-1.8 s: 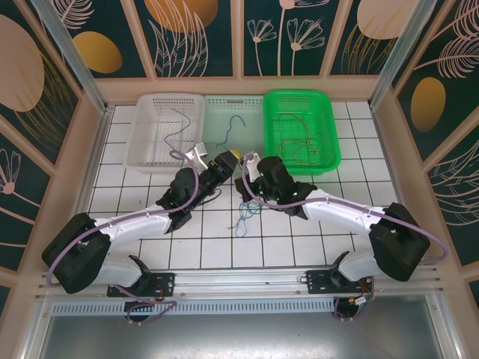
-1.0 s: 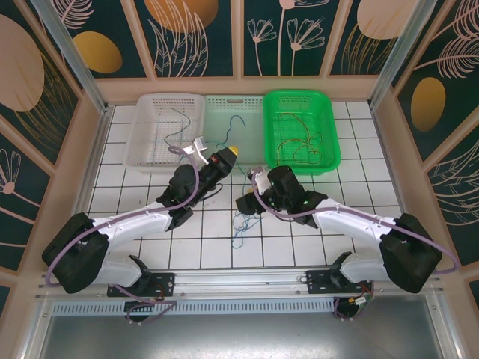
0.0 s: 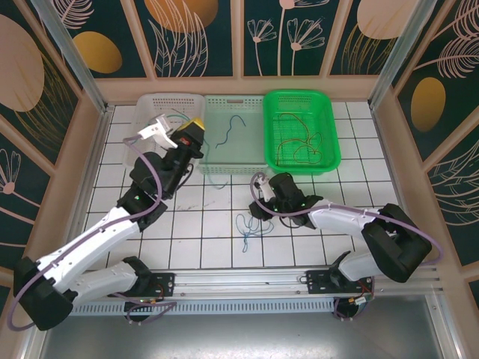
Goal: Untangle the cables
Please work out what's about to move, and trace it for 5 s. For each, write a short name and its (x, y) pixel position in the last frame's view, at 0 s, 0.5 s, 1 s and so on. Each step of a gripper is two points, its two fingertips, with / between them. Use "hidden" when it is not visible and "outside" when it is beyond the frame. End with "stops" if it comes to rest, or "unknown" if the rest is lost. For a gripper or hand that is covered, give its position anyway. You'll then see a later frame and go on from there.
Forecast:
green cable: (203, 149) (153, 132) (157, 133) (164, 134) (172, 135) (181, 136) stops
blue cable: (254, 225) (254, 221) (254, 221) (255, 221) (255, 221) (255, 221) (253, 211) (250, 199) (251, 192) (253, 187) (254, 186)
blue cable: (251, 231) (251, 229) (251, 229) (252, 229) (252, 229) (252, 229) (255, 220) (258, 209) (258, 205) (259, 202) (261, 201)
robot's left gripper: (197, 119)/(198, 119) (154, 93)/(155, 93) (166, 109)/(167, 109) (173, 104)/(174, 104) (162, 122)/(185, 116) (146, 105)/(172, 99) (176, 123)/(199, 122) (228, 153)/(242, 160) (236, 179)/(245, 184) (240, 183)/(240, 183) (232, 194)/(232, 194)
robot's right gripper: (251, 207)/(255, 205) (252, 206)/(256, 203) (249, 203)/(254, 201) (251, 209)/(263, 204) (255, 212)/(265, 209) (251, 214)/(260, 211) (257, 199)/(257, 199) (251, 183)/(251, 183) (253, 173)/(253, 173) (254, 173)/(255, 173) (264, 170)/(265, 170)

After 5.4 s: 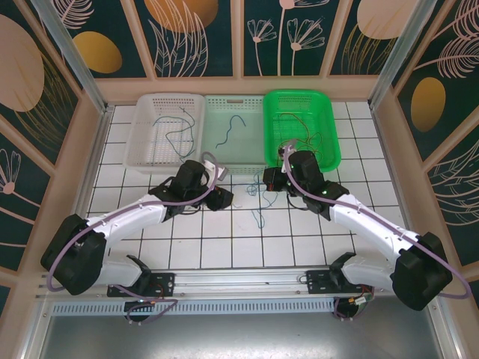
blue cable: (255, 190) (251, 193) (251, 193) (250, 192) (249, 192) (249, 191) (258, 189) (267, 188) (276, 180) (271, 161) (245, 133)
blue cable: (261, 201) (261, 200) (260, 201) (258, 201) (257, 201) (255, 200) (248, 199) (241, 199) (225, 196) (212, 194) (215, 194)
robot's left gripper: (226, 193)/(233, 196) (202, 170)/(225, 181) (227, 185)/(240, 193) (236, 180)/(247, 189) (244, 185)/(254, 194) (248, 182)/(249, 183) (237, 185)/(237, 185) (223, 189)/(224, 189) (195, 180)/(195, 180) (196, 182)/(197, 182) (200, 180)/(200, 181)
robot's right gripper: (264, 173)/(265, 173) (261, 176)/(261, 176) (259, 177)/(259, 177) (259, 175)/(259, 175) (257, 172)/(257, 172) (257, 173)/(257, 173) (279, 172)/(279, 172) (290, 179)/(290, 179) (314, 165)/(314, 165) (292, 139)/(292, 139) (257, 95)/(257, 95)

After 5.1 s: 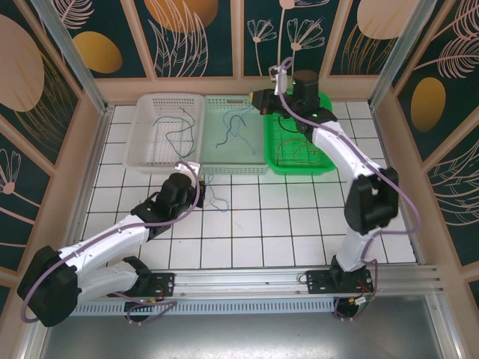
blue cable: (239, 127) (237, 137) (235, 144) stops
blue cable: (216, 194) (217, 196) (219, 195) (221, 190) (225, 181) (224, 171) (231, 165) (256, 181) (268, 184) (269, 180) (271, 176)
robot's left gripper: (201, 180)/(201, 181) (205, 184)/(206, 184) (207, 183)/(208, 183) (210, 176)/(210, 176) (215, 169)/(216, 169) (211, 169)/(211, 169) (203, 172)/(204, 172) (199, 176)/(205, 178) (216, 173)/(226, 176) (237, 172)/(244, 175) (249, 171)/(255, 173)
robot's right gripper: (250, 96)/(250, 96) (238, 112)/(243, 113) (234, 108)/(244, 110) (243, 175)/(252, 172) (223, 190)/(235, 185) (231, 182)/(231, 182) (266, 163)/(266, 163) (294, 157)/(294, 157) (286, 146)/(286, 146) (282, 143)/(282, 143) (278, 139)/(278, 139)

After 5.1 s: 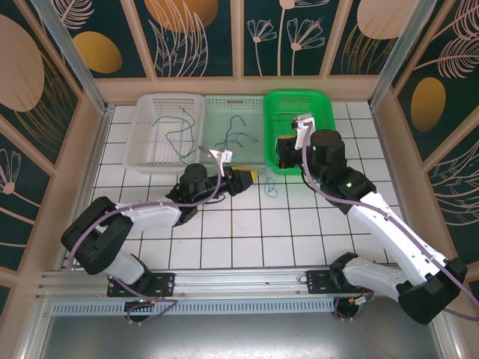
blue cable: (272, 175) (272, 165) (270, 169) (269, 172) (270, 168) (266, 166) (253, 162) (241, 156) (243, 158) (262, 163) (274, 161)
robot's left gripper: (250, 171)/(256, 173) (257, 172)/(261, 174) (259, 171)/(263, 173) (260, 172)/(265, 173) (266, 171)/(269, 172) (266, 171)/(266, 171) (234, 152)/(234, 152) (211, 146)/(211, 146) (209, 148)/(217, 148) (233, 155)/(243, 160) (247, 154)/(257, 159)
robot's right gripper: (278, 139)/(278, 139) (277, 139)/(277, 139) (275, 139)/(276, 139) (274, 138)/(275, 138) (271, 138)/(272, 138) (271, 139)/(271, 139) (284, 164)/(284, 164) (307, 171)/(307, 171) (314, 170)/(314, 170) (306, 149)/(307, 149) (289, 138)/(289, 138)

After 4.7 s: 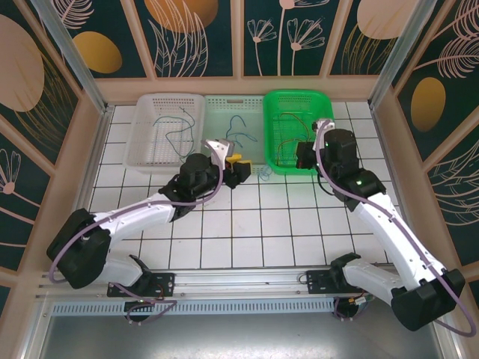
blue cable: (269, 165) (278, 158) (268, 150) (261, 145) (264, 144) (267, 143) (270, 144) (271, 148) (274, 147) (277, 145) (284, 136)
robot's left gripper: (241, 156)/(251, 162) (253, 152)/(261, 157) (250, 145)/(261, 149) (238, 145)/(251, 148) (235, 141)/(247, 146) (255, 141)/(264, 145) (272, 143)/(274, 144) (273, 153)/(274, 153) (271, 160)/(272, 161) (264, 164)/(268, 166) (261, 158)/(262, 158)
robot's right gripper: (300, 145)/(300, 145) (286, 135)/(286, 135) (281, 127)/(282, 127) (280, 125)/(280, 125) (278, 121)/(279, 121) (276, 119)/(276, 119) (273, 119)/(273, 119) (279, 99)/(279, 99) (290, 96)/(290, 96) (283, 100)/(283, 100) (277, 97)/(277, 97)

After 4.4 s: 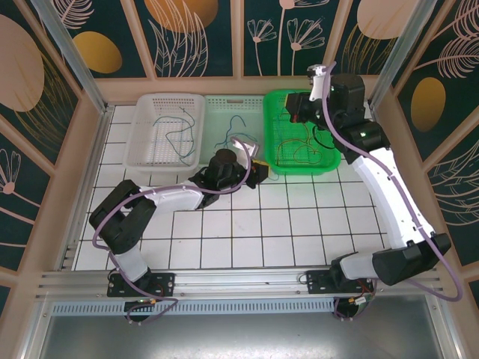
blue cable: (276, 147) (283, 138) (289, 129) (277, 125) (263, 125) (264, 126) (260, 121) (245, 117) (241, 123) (240, 130) (241, 134)
robot's left gripper: (267, 165)/(270, 167) (261, 158)/(262, 158) (250, 168)/(254, 170) (246, 160)/(256, 165) (255, 164)/(260, 166) (256, 158)/(264, 161) (251, 154)/(252, 154) (232, 151)/(232, 150) (227, 151)/(228, 151) (216, 156)/(226, 155) (196, 157)/(220, 154)
robot's right gripper: (287, 98)/(288, 98) (274, 100)/(274, 100) (290, 88)/(290, 88) (282, 89)/(282, 89) (274, 85)/(274, 85) (274, 84)/(274, 84) (265, 82)/(266, 82) (248, 76)/(248, 76) (242, 85)/(242, 85) (232, 104)/(235, 105) (228, 116)/(245, 119)

